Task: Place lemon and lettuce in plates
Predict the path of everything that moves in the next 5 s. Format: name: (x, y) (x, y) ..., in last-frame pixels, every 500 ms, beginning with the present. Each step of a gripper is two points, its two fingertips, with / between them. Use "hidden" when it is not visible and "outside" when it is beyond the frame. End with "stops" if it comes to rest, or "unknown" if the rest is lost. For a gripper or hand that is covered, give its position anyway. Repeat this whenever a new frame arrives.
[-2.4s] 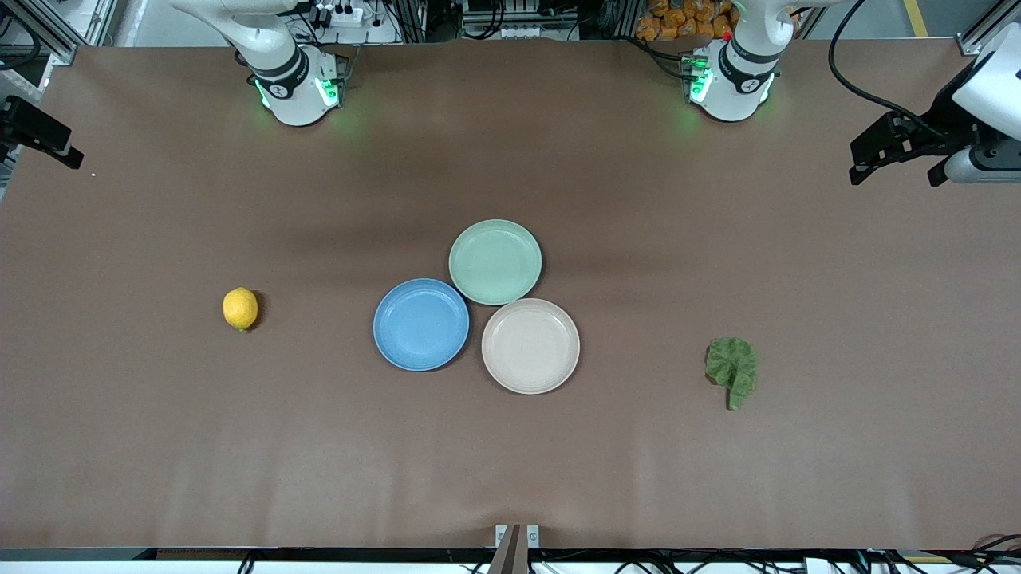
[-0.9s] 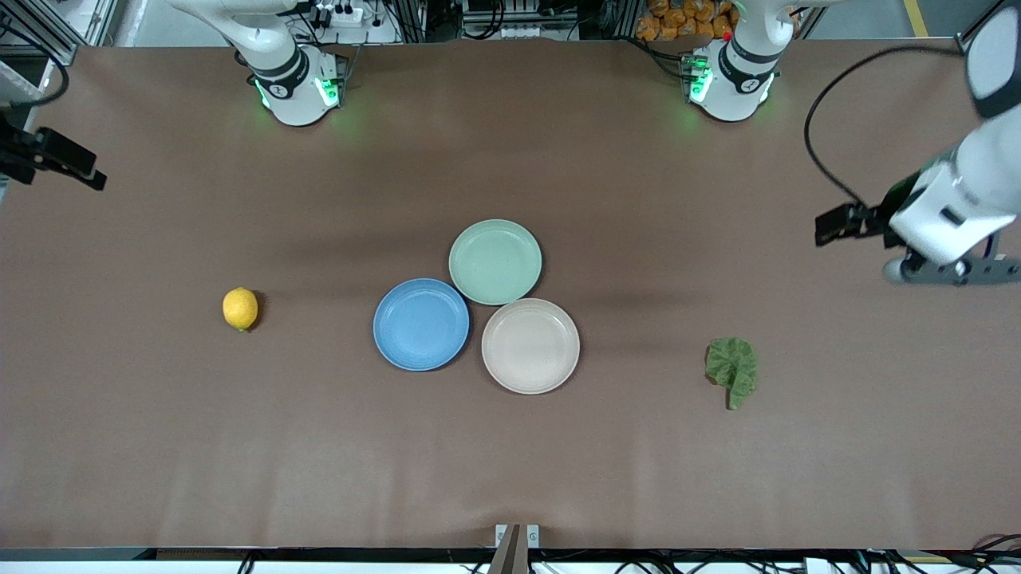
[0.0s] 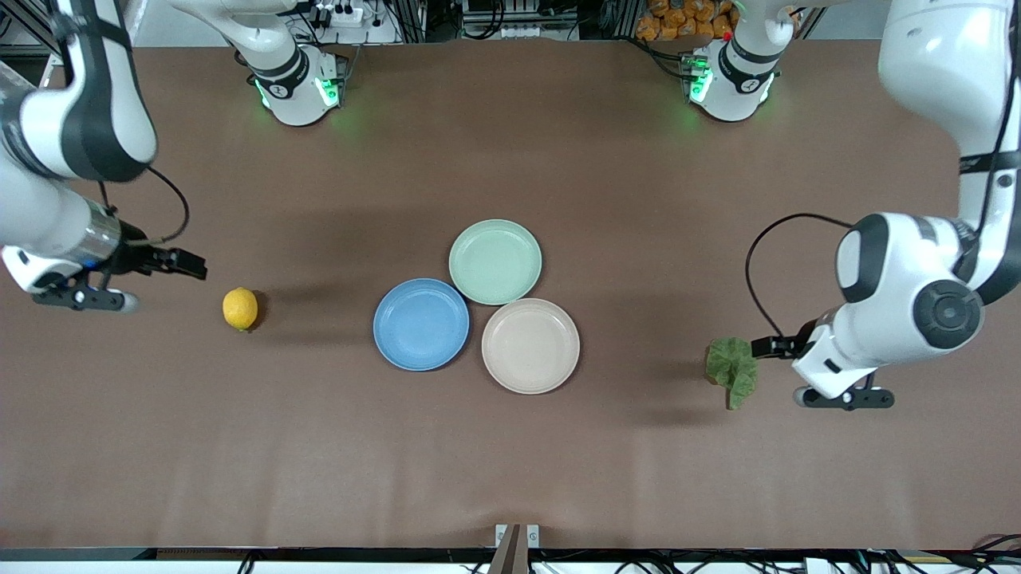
yellow lemon: (239, 308) (239, 308) (239, 308) (239, 308) (239, 308) (239, 309) (239, 315) (275, 319) (325, 321) (375, 323) (406, 322)
green lettuce leaf: (732, 370) (732, 370) (732, 370) (732, 370) (732, 369) (734, 374) (720, 380) (676, 369) (625, 352) (573, 334) (544, 333)
robot's left gripper: (758, 355)/(809, 355) (714, 371)/(761, 375) (711, 367)/(755, 376) (713, 366)/(756, 376) (715, 370)/(739, 376) (723, 376)/(725, 377) (708, 385)/(710, 385) (667, 379)/(668, 379) (617, 364)/(619, 364) (561, 336)/(563, 335) (543, 332)/(549, 331)
robot's right gripper: (153, 270)/(202, 274) (188, 310)/(233, 312) (201, 325)/(244, 326) (218, 319)/(258, 320) (230, 317)/(259, 317) (231, 318)/(257, 319) (225, 324)/(252, 324) (268, 328)/(295, 330) (329, 321)/(356, 325) (368, 328)/(394, 333) (398, 325)/(424, 331)

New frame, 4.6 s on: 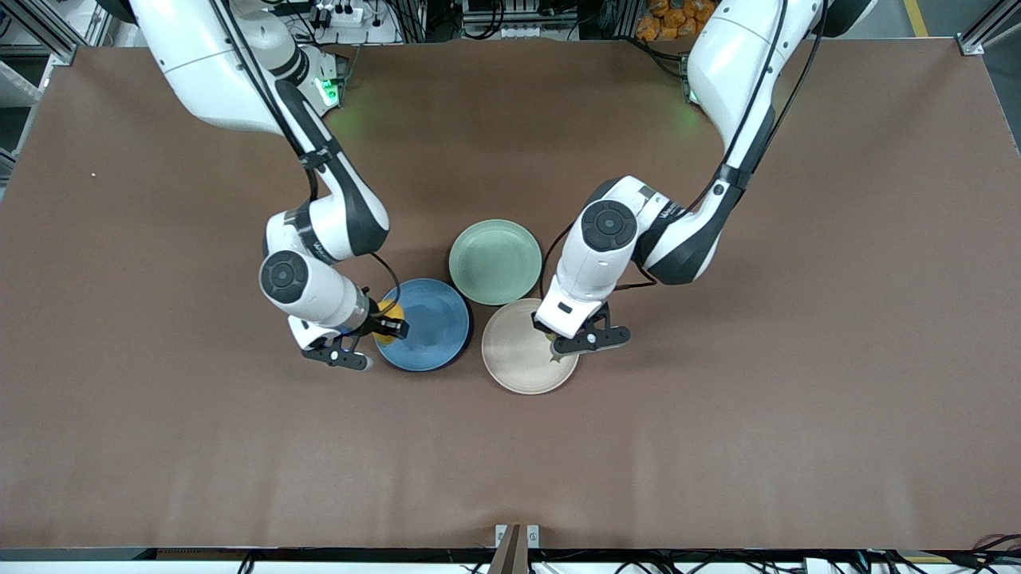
yellow lemon: (388, 324) (412, 322) stops
green lettuce leaf: (560, 330) (539, 333) (526, 340) stops
robot's left gripper: (555, 334)/(557, 333) (535, 331)/(548, 329) (531, 344)/(574, 337) (596, 371)/(640, 360) (667, 380)/(713, 368) (728, 344)/(775, 334) (739, 303)/(787, 293) (762, 263)/(813, 254) (800, 254)/(858, 244) (815, 223)/(878, 219) (823, 182)/(892, 188)
robot's right gripper: (376, 328)/(402, 333) (401, 326)/(426, 331) (396, 328)/(431, 335) (387, 335)/(428, 344) (312, 341)/(356, 344) (238, 323)/(283, 324) (170, 291)/(222, 290) (106, 238)/(164, 235) (57, 193)/(122, 191) (13, 166)/(85, 164) (14, 164)/(85, 166)

